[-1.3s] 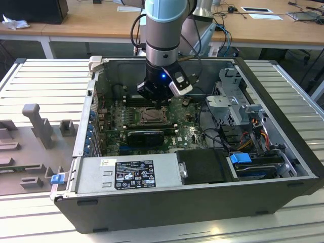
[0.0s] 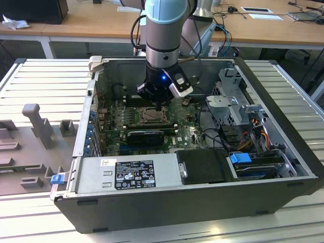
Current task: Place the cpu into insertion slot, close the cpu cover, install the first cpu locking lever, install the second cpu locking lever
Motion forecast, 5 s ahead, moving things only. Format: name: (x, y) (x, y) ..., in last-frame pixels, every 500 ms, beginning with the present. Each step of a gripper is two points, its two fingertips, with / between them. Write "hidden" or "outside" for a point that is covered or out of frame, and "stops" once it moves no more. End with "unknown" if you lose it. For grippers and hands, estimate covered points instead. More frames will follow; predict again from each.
gripper: (158, 110)/(158, 110) (158, 109)/(158, 109) (158, 110)/(158, 110) (159, 110)/(158, 110) (159, 108)/(158, 108) (159, 111)/(158, 111) (159, 114)/(158, 114) (149, 118)/(149, 118) (148, 118)/(148, 118) (146, 119)/(146, 119) (144, 121)/(144, 121)

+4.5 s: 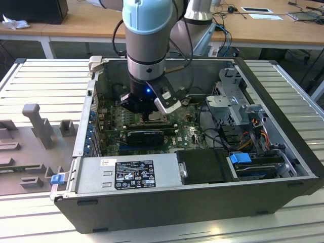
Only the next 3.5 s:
gripper: (146, 119)/(146, 119) (144, 121)/(144, 121) (144, 124)/(144, 124) (142, 124)/(142, 124) (140, 123)/(139, 123) (139, 123)/(139, 123) (138, 123)/(138, 123) (138, 120)/(138, 120)

